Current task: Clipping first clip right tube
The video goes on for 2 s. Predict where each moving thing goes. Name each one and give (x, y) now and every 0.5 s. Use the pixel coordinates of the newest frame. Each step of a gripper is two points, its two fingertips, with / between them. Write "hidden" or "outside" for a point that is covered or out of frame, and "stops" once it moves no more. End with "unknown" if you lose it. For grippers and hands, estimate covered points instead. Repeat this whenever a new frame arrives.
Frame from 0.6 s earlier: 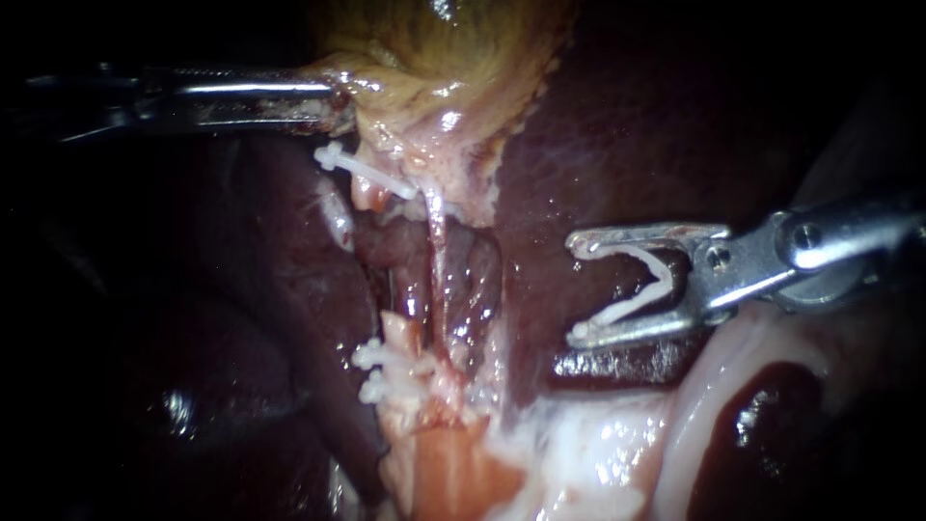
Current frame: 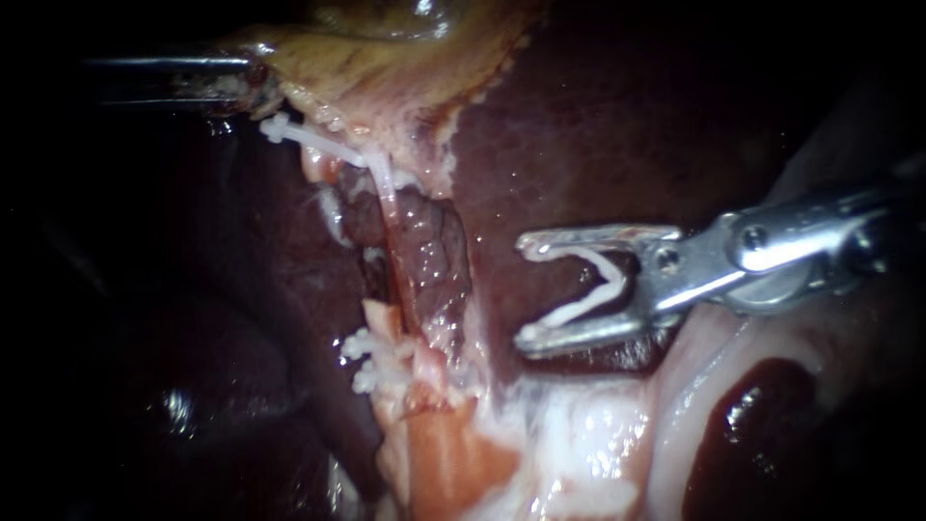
white surgical clip: (577, 291) (438, 346) (433, 415) (432, 410) (430, 401)
thin pink tube: (399, 260) (399, 262) (395, 283) stops
right gripper: (519, 243)/(518, 344) (386, 305)/(383, 401) (362, 388)/(380, 484) (364, 399)/(374, 460) (363, 408)/(365, 430)

